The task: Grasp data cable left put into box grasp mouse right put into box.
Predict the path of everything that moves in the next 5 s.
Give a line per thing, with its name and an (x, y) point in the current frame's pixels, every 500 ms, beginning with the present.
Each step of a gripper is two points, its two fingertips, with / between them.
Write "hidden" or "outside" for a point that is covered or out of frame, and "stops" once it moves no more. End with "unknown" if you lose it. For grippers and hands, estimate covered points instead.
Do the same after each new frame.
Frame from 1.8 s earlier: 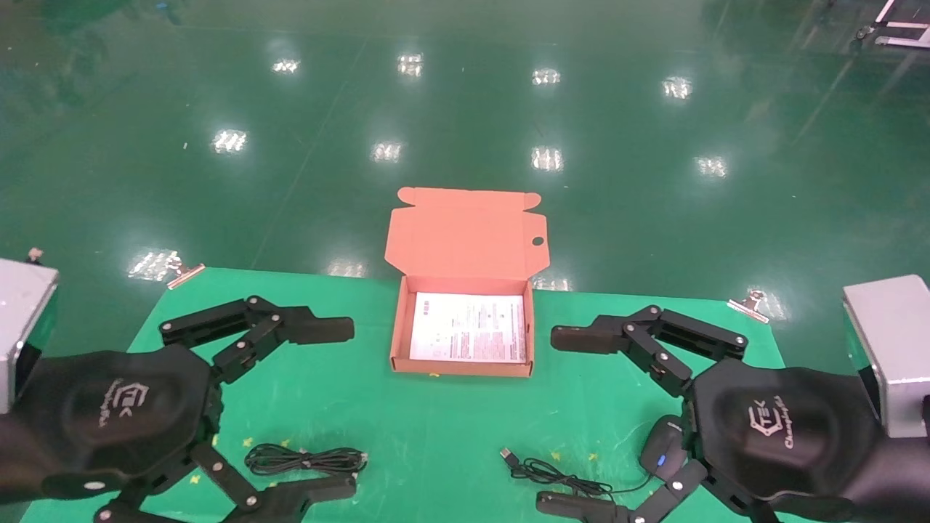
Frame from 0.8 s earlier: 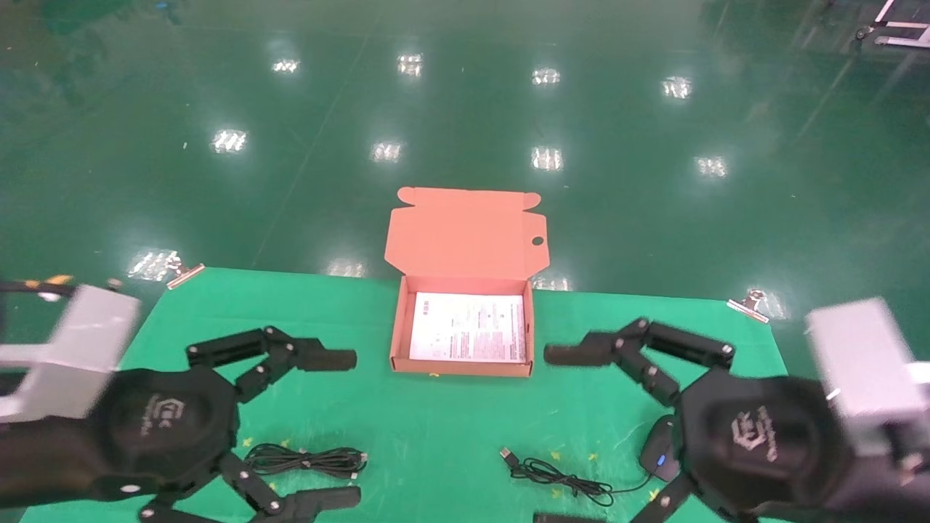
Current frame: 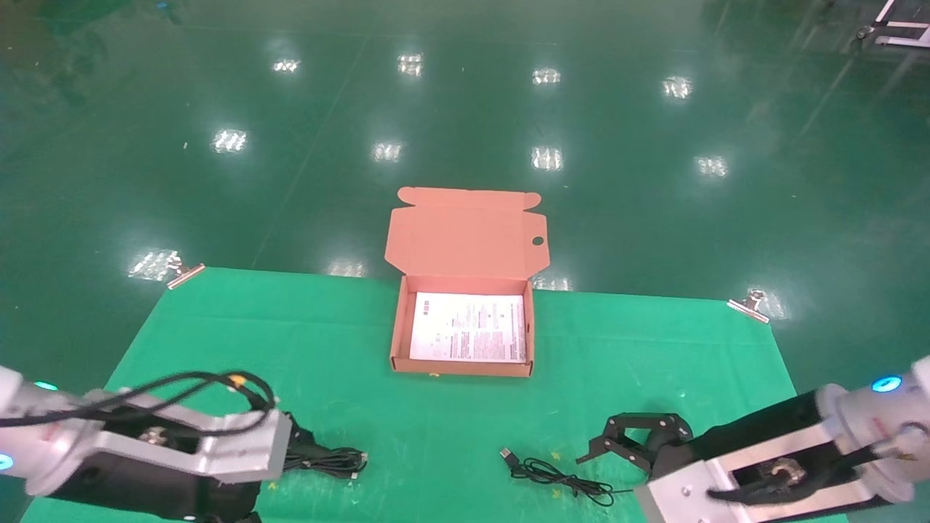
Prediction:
coiled black data cable: (305, 461) (305, 461) (305, 461) (305, 461) (305, 461) (305, 461) (305, 461) (305, 461) (307, 456) (310, 452) (311, 340)
black wired mouse: (667, 447) (667, 447) (667, 447) (667, 447) (667, 447) (667, 447) (667, 447) (667, 447) (667, 447) (667, 447) (655, 394)
robot's left gripper: outside/(323, 472) outside/(296, 463) (295, 518)/(299, 455) (297, 504)/(299, 445) (296, 498)/(297, 441) (291, 493)/(292, 437) (290, 492)/(291, 438) (292, 488)/(293, 442) (295, 479)/(295, 453) (297, 465)/(297, 456) (300, 365)/(300, 358)
robot's right gripper: outside/(587, 475) outside/(608, 466) outside/(590, 465) outside/(578, 461) outside/(577, 461) (590, 522)/(572, 462) outside/(577, 465) (591, 519)/(577, 470) (585, 507)/(578, 482) (582, 495)/(580, 487) (602, 372)/(602, 366)

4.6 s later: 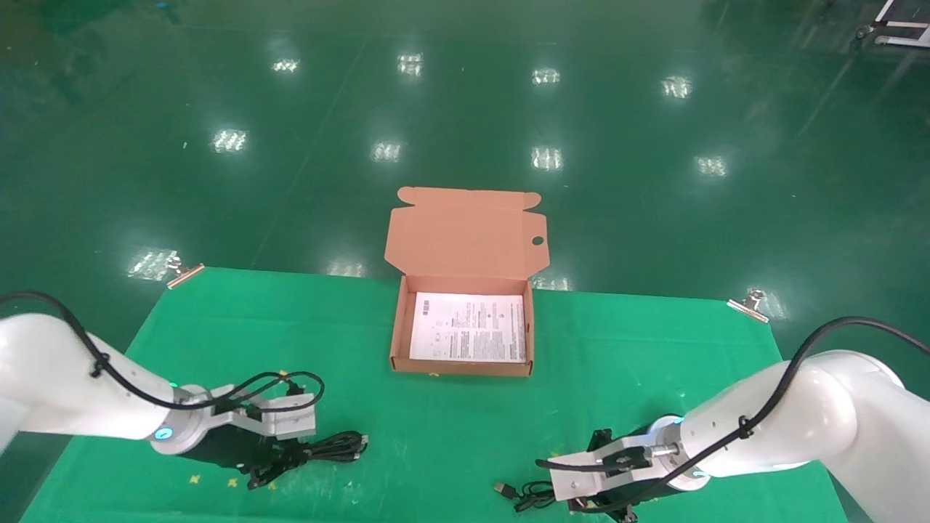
coiled black data cable: (310, 452) (311, 312) (356, 218) (358, 183) (315, 211) (290, 221) (270, 224) (270, 224) (270, 224) (270, 224) (311, 250)
black wired mouse: (667, 447) (652, 381) (522, 230) (477, 191) (475, 254) (456, 300) (432, 337) (440, 338) (445, 344) (452, 345) (454, 346)
robot's left gripper: (298, 456)/(298, 448) (303, 335)/(303, 328) (337, 222)/(338, 215) (330, 190)/(330, 183) (283, 222)/(283, 215) (245, 238)/(245, 231) (244, 238)/(244, 231) (244, 238)/(244, 231) (244, 238)/(244, 231) (245, 238)/(245, 232) (303, 260)/(303, 253)
robot's right gripper: (584, 486)/(583, 480) (598, 329)/(598, 324) (501, 150)/(502, 144) (460, 114)/(460, 108) (453, 186)/(453, 180) (430, 246)/(430, 241) (417, 278)/(417, 273) (455, 302)/(456, 297) (463, 313)/(465, 308) (465, 315)/(467, 309) (488, 298)/(495, 279)

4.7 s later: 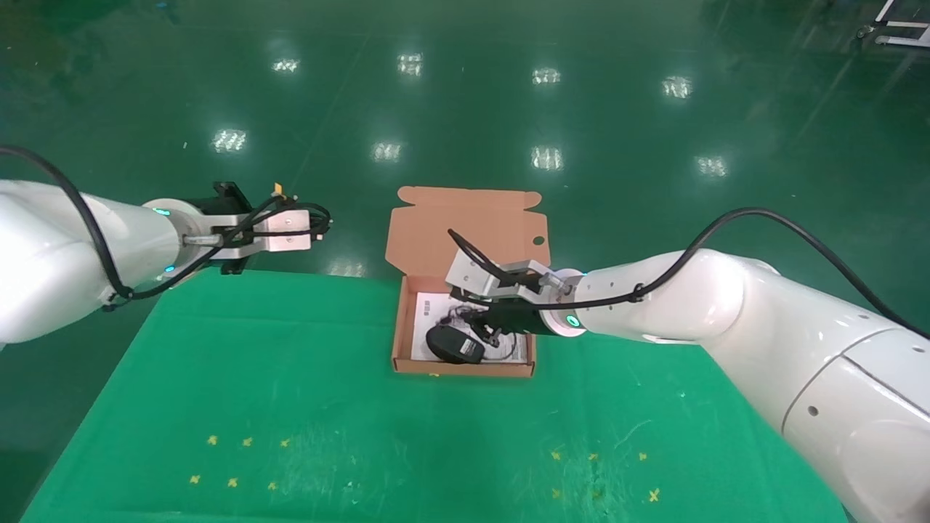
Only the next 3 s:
coiled black data cable: (270, 224) (339, 267) (407, 311) (447, 327) stops
robot's left gripper: (257, 243)/(257, 236) (339, 275)/(339, 269) (404, 308)/(404, 302) (436, 327)/(436, 321) (433, 330)/(434, 320) (429, 308)/(429, 286) (403, 294)/(399, 255)
robot's right gripper: (466, 315)/(470, 305) (517, 281)/(528, 254) (581, 273)/(599, 227) (615, 276)/(636, 221) (618, 277)/(639, 221) (633, 225)/(659, 167) (648, 191)/(677, 131)

